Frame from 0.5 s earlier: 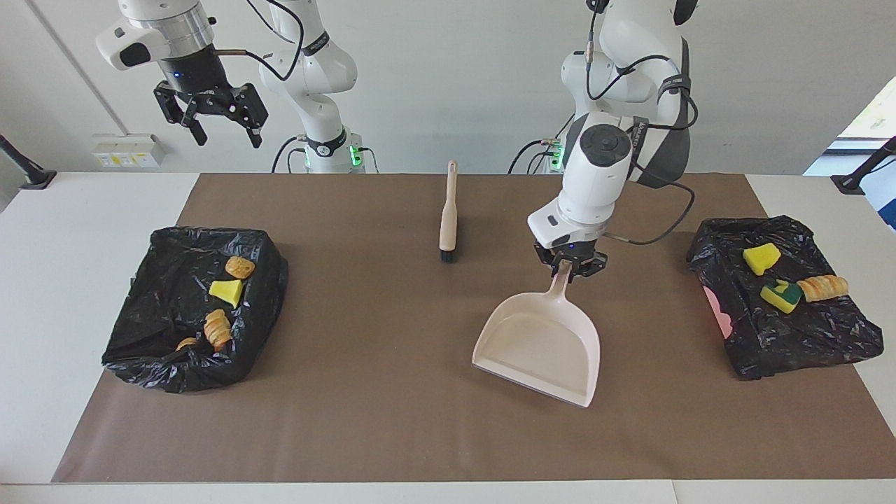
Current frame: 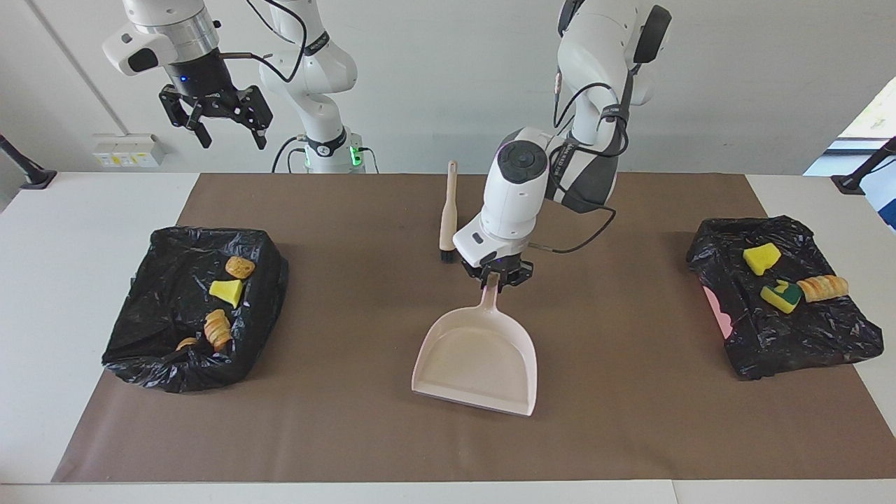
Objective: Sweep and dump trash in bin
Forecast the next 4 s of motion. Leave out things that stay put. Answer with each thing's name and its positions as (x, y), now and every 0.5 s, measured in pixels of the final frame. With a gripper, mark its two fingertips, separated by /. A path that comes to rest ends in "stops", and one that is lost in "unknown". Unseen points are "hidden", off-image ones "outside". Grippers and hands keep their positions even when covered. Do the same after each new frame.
robot's left gripper: (484, 288)/(498, 290) (460, 307)/(473, 309) (455, 308)/(478, 309) (485, 284)/(528, 288) (609, 236)/(658, 241) (686, 175)/(741, 180) (706, 166)/(762, 171) (703, 162)/(758, 167) (698, 157)/(752, 162)

